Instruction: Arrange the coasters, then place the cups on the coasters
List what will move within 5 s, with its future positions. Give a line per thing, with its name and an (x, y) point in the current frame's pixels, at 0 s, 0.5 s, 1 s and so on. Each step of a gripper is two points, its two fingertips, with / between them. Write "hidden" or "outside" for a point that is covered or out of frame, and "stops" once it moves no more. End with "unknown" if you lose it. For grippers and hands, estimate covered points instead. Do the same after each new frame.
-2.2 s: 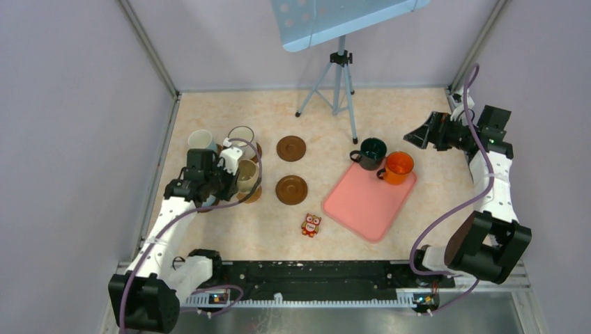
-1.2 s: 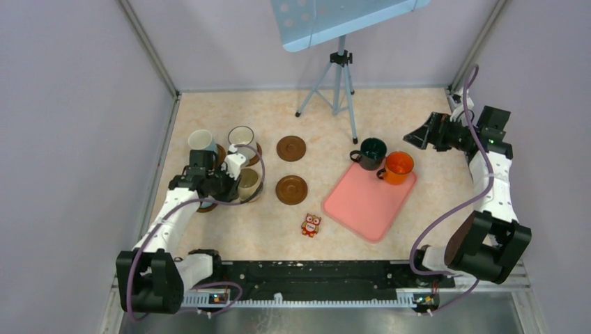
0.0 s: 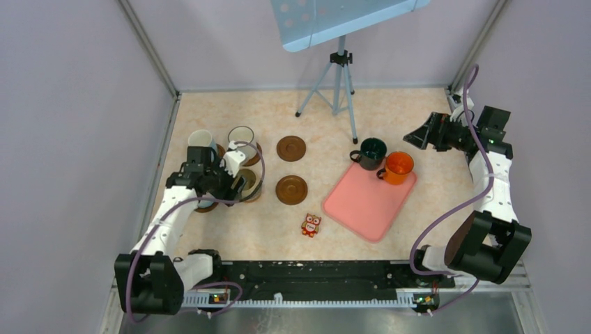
robot's left gripper: (226, 185)/(240, 197) (228, 171)/(245, 187) (266, 153)/(279, 172) (224, 171)/(243, 187) (221, 189)/(239, 203) (225, 194)/(240, 205) (228, 196)/(238, 204) (227, 175)/(243, 190) (281, 132)/(292, 155) (339, 121)/(344, 145) (351, 141)/(355, 162)

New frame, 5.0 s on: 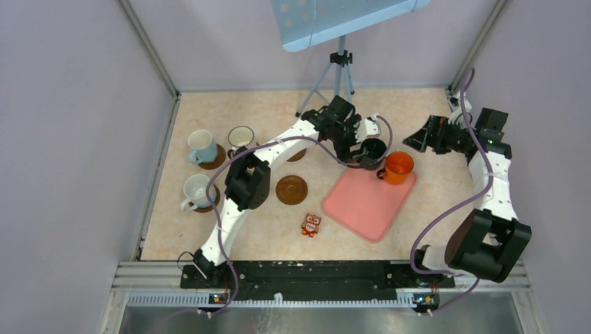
dark green cup: (371, 153) (371, 155) (373, 158) (364, 163) (337, 152) (303, 135) (291, 137) stops
robot's left gripper: (351, 140)/(355, 162) (357, 149)/(359, 164) (358, 159)/(359, 164) (353, 166)/(354, 169) (334, 157)/(336, 160) (283, 141)/(286, 142) (281, 145)/(283, 147) (281, 149)/(283, 150) (281, 149)/(284, 150) (279, 149)/(286, 154) (275, 146)/(288, 155)

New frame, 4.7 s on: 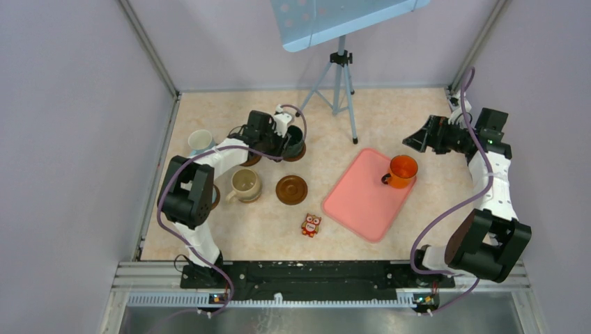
orange cup: (401, 172) (401, 172) (401, 172) (398, 173) (393, 174) (386, 176) (377, 178) (373, 179) (363, 177) (336, 174) (303, 176)
robot's left gripper: (278, 150)/(286, 155) (280, 136)/(294, 149) (342, 154)/(348, 171) (368, 171)/(374, 187) (369, 171)/(375, 187) (365, 178)/(370, 193) (362, 179)/(365, 187) (360, 182)/(361, 185) (351, 185)/(353, 187) (316, 179)/(318, 181) (280, 184)/(282, 186)
robot's right gripper: (404, 141)/(422, 141) (405, 141)/(422, 141) (424, 145)/(444, 144) (427, 159)/(442, 157) (414, 164)/(426, 163) (404, 171)/(415, 168) (396, 174)/(406, 171) (401, 166)/(413, 164) (403, 151)/(414, 150) stops

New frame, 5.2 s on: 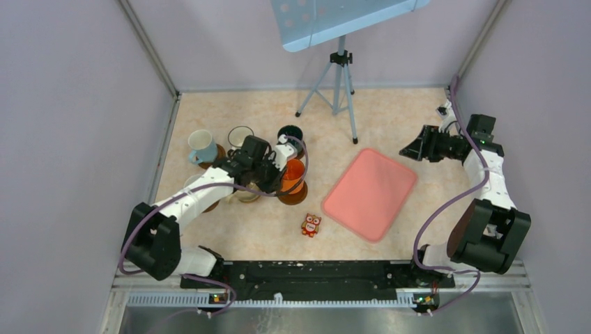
pink tray: (369, 195) (369, 195) (369, 195) (369, 195) (369, 195) (369, 195) (369, 195) (369, 195) (368, 195) (365, 187) (361, 181)
robot's left gripper: (279, 185)/(281, 187) (279, 189)/(281, 191) (279, 190)/(281, 192) (279, 189)/(284, 195) (278, 191)/(283, 197) (276, 188)/(287, 201) (275, 158)/(291, 177) stops
robot's right gripper: (401, 152)/(411, 152) (400, 152)/(411, 152) (400, 152)/(410, 153) (400, 153)/(410, 153) (399, 153)/(410, 153) (395, 155)/(406, 155) (388, 164)/(401, 158) (388, 163)/(398, 157) (394, 163)/(394, 162) (406, 170)/(406, 170) (404, 177)/(405, 177)

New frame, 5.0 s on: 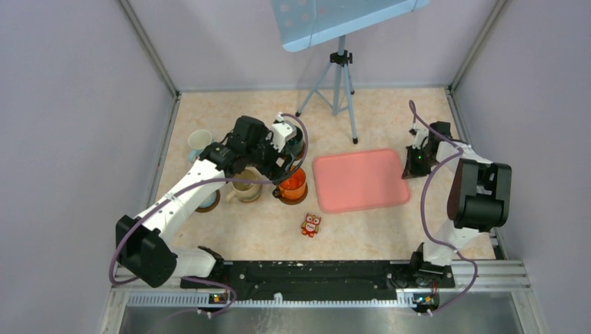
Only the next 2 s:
robot's left gripper: (273, 158)/(290, 175) (271, 158)/(289, 175) (265, 156)/(283, 172) (216, 126)/(237, 135) (179, 138)/(200, 141)
robot's right gripper: (404, 177)/(404, 177) (403, 179)/(403, 179) (395, 172)/(410, 176) (398, 134)/(420, 135) (399, 142)/(419, 141)

